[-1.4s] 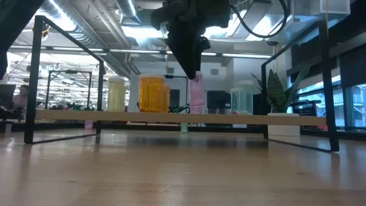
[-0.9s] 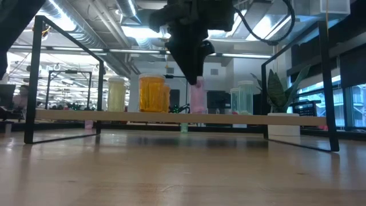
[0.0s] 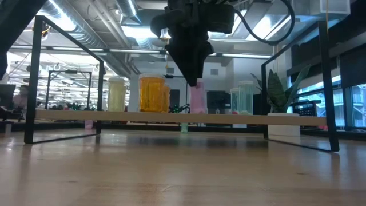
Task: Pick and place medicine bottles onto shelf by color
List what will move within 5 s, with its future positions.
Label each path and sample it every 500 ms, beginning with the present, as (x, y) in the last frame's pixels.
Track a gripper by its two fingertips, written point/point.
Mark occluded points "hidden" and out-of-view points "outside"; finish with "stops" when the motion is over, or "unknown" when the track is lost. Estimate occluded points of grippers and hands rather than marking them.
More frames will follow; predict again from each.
robot's left gripper: (197, 87)/(193, 85) (198, 84)/(194, 83) (184, 56)/(180, 51) outside outside outside outside outside outside outside outside

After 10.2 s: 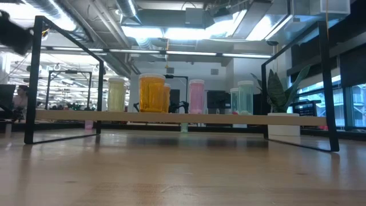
orange medicine bottle: hidden hidden hidden hidden (130, 27) (135, 49) (140, 71) (143, 78) (145, 82) (145, 84) (144, 86)
robot's left gripper: outside outside outside outside (111, 11)/outside (135, 59)/(132, 50) (142, 70)/(141, 64) (143, 78)/(141, 72) (145, 82)/(144, 77) (142, 83)/(140, 77) (147, 83)/(145, 77)

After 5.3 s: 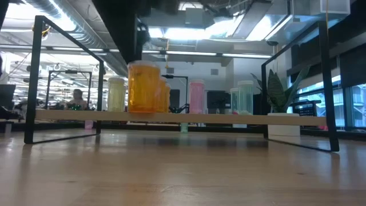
robot's left gripper: (138, 77)/(133, 65) (132, 12)/outside (132, 60)/(101, 32) (141, 70)/(117, 48) (117, 24)/outside (109, 4)/outside (104, 16)/(107, 3) (99, 26)/(104, 19) (99, 29)/(106, 23) (95, 26)/(100, 21) (95, 24)/(98, 17)
robot's right gripper: outside outside outside outside outside outside outside (190, 22)/(199, 28) (182, 63)/(192, 66) (171, 88)/(182, 91) (176, 101)/(187, 101)

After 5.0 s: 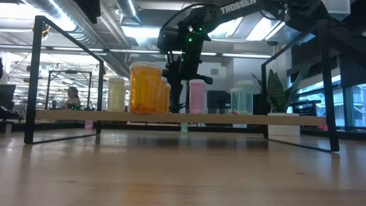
green medicine bottle: (184, 124) (183, 124) (183, 124) (182, 124) (182, 124) (182, 124) (182, 124) (180, 116) (177, 108) (187, 70) (210, 21)
robot's right gripper: (176, 101)/(187, 101) (178, 106)/(190, 106) (178, 112)/(189, 112) (179, 113)/(190, 112) (176, 112)/(188, 112) (175, 117)/(187, 117) (177, 117)/(186, 117) (178, 117)/(185, 117) (174, 105)/(179, 105) (179, 68)/(184, 69) (204, 14)/(205, 18)

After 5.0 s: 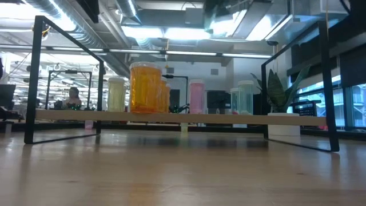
green medicine bottle: (210, 21) (235, 2) (256, 34) (258, 52) (259, 38) (254, 41) (255, 77) (259, 93) stops
robot's left gripper: (96, 23)/(96, 15) (100, 15)/(98, 3) (98, 9)/outside (98, 9)/outside (102, 7)/outside (105, 10)/outside stops
robot's right gripper: (204, 14)/(205, 18) outside (253, 13)/(247, 20) (258, 36)/(252, 41) (252, 11)/(250, 17) (253, 21)/(247, 30) (248, 62)/(242, 67) (256, 84)/(250, 87) (260, 86)/(253, 88) (263, 88)/(253, 91) (261, 85)/(250, 89)

